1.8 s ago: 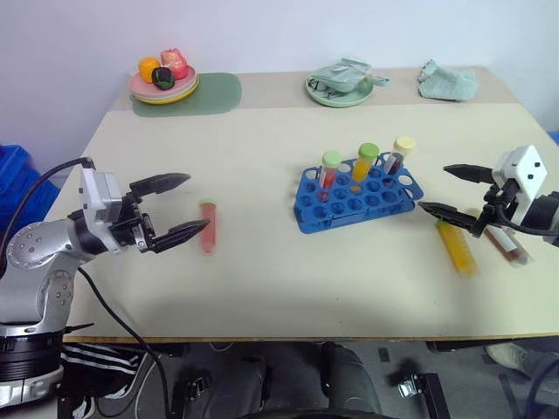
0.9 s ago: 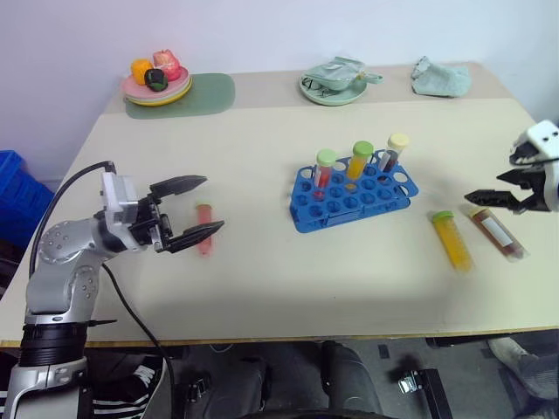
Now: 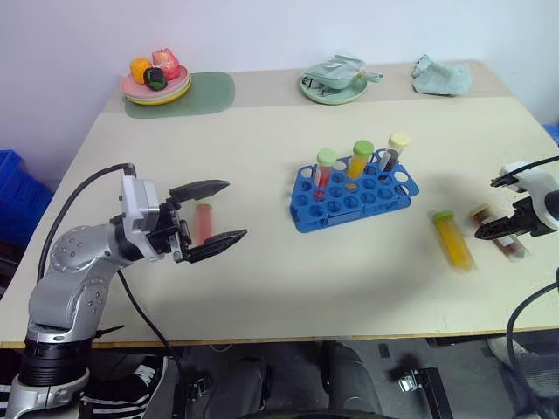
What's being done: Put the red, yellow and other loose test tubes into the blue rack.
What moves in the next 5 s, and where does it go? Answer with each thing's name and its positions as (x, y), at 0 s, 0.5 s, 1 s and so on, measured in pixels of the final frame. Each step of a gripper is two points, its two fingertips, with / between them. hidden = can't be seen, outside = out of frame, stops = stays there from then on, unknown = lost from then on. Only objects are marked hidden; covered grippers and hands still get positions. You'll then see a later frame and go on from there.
brown test tube with cream cap: (497, 233) (497, 233) (496, 232) (504, 183) (467, 142) (422, 159) (405, 163) (402, 166) (403, 174) (404, 181) (406, 181)
left gripper: (230, 183)/(247, 230) (230, 185)/(247, 232) (228, 186)/(244, 233) (224, 187)/(241, 234) (221, 171)/(239, 216) (229, 162)/(245, 207) (229, 163)/(245, 208) (226, 166)/(243, 211) (224, 169)/(241, 215) (229, 172)/(245, 218) (237, 177)/(252, 223)
right gripper: (505, 223)/(474, 236) (504, 223)/(479, 237) (499, 225)/(481, 234) (505, 178)/(490, 183) (474, 140)/(453, 140) (430, 158)/(408, 159) (414, 161)/(392, 164) (413, 162)/(389, 166) (419, 161)/(388, 170) (446, 171)/(408, 189) (476, 198)/(442, 217)

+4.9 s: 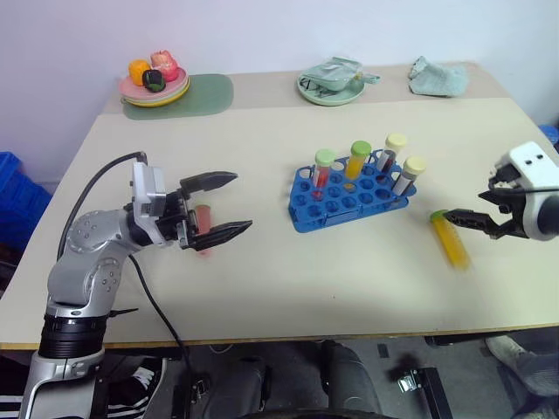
yellow test tube with green cap: (450, 239) (451, 239) (452, 240) (455, 243) (463, 257) (433, 243) (395, 204) (365, 174) (365, 176) (362, 183) (363, 190)
left gripper: (238, 175)/(252, 222) (236, 181)/(252, 227) (234, 186)/(252, 232) (233, 190)/(252, 236) (232, 189)/(252, 235) (232, 182)/(250, 228) (233, 174)/(250, 220) (234, 168)/(249, 214) (232, 169)/(248, 216) (232, 170)/(248, 215) (215, 172)/(237, 209)
right gripper: (478, 196)/(442, 215) (470, 208)/(440, 225) (462, 220)/(438, 235) (458, 234)/(439, 246) (468, 249)/(452, 260) (438, 236)/(419, 247) (401, 200)/(381, 208) (373, 172)/(351, 176) (373, 174)/(351, 178) (373, 176)/(346, 187) (379, 175)/(350, 204)

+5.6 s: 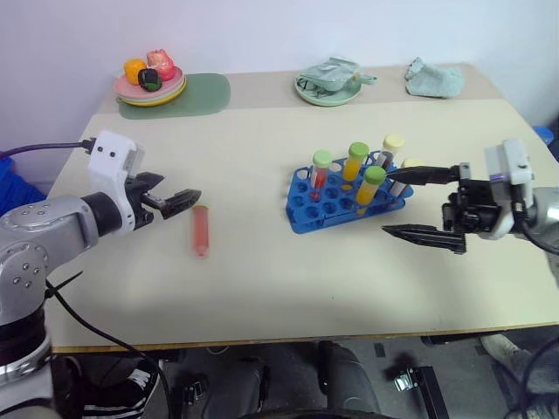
red test tube with green cap: (201, 230) (201, 230) (201, 230) (198, 231) (200, 230) (201, 230) (198, 221) (206, 184) (254, 176) (302, 167) (313, 179)
left gripper: (163, 177)/(201, 193) (161, 192)/(198, 207) (152, 199)/(188, 211) (175, 207)/(211, 215) (181, 215)/(214, 220) (191, 219)/(214, 220) (194, 213)/(210, 213) (202, 182)/(219, 187) (250, 171)/(265, 180) (298, 159)/(312, 172) (307, 171)/(321, 185)
right gripper: (385, 175)/(381, 228) (366, 177)/(363, 230) (360, 176)/(356, 229) (355, 176)/(351, 228) (355, 183)/(351, 233) (356, 186)/(352, 236) (356, 186)/(352, 236) (362, 182)/(355, 230) (378, 173)/(363, 219) (393, 165)/(371, 208) (387, 142)/(362, 184)

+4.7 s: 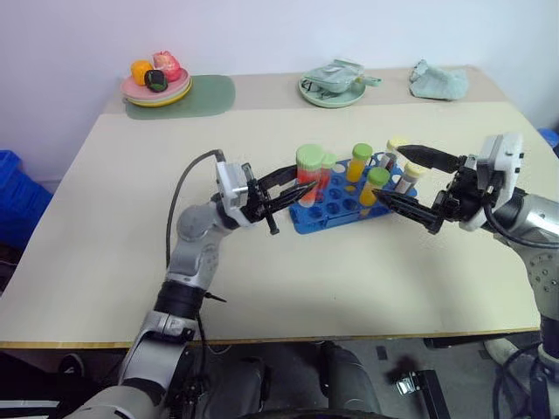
red test tube with green cap: (308, 175) (316, 181) (323, 186) (326, 184) (326, 180) (330, 182) (340, 190) (341, 190) (341, 192) stops
left gripper: (304, 168)/(317, 182) (310, 173)/(324, 187) (316, 179)/(332, 192) (319, 179)/(335, 191) (320, 174)/(335, 186) (323, 176)/(338, 188) (333, 185)/(348, 196) (333, 184)/(348, 196) (334, 185)/(348, 198) (332, 187)/(346, 198) (325, 182)/(342, 203)
right gripper: (397, 148)/(372, 191) (380, 137)/(355, 179) (364, 126)/(338, 166) (368, 128)/(341, 169) (394, 165)/(374, 207) (404, 204)/(393, 246) (406, 209)/(392, 252) (407, 212)/(394, 255) (408, 212)/(394, 254) (408, 209)/(393, 251) (407, 204)/(391, 246)

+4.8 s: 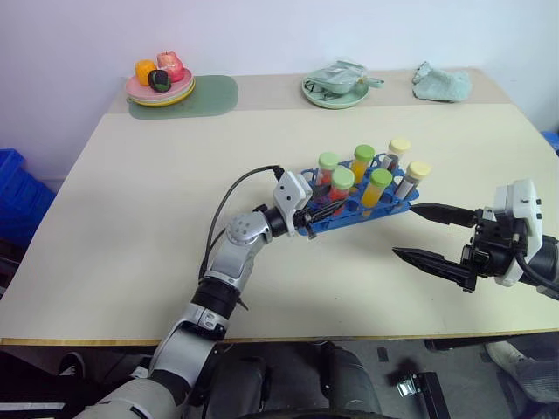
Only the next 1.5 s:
left gripper: (333, 188)/(347, 200) (314, 175)/(335, 208) (226, 184)/(241, 223) (187, 197)/(201, 238)
right gripper: (408, 207)/(392, 249) (406, 200)/(390, 241) (415, 202)/(403, 241) (436, 194)/(424, 233)

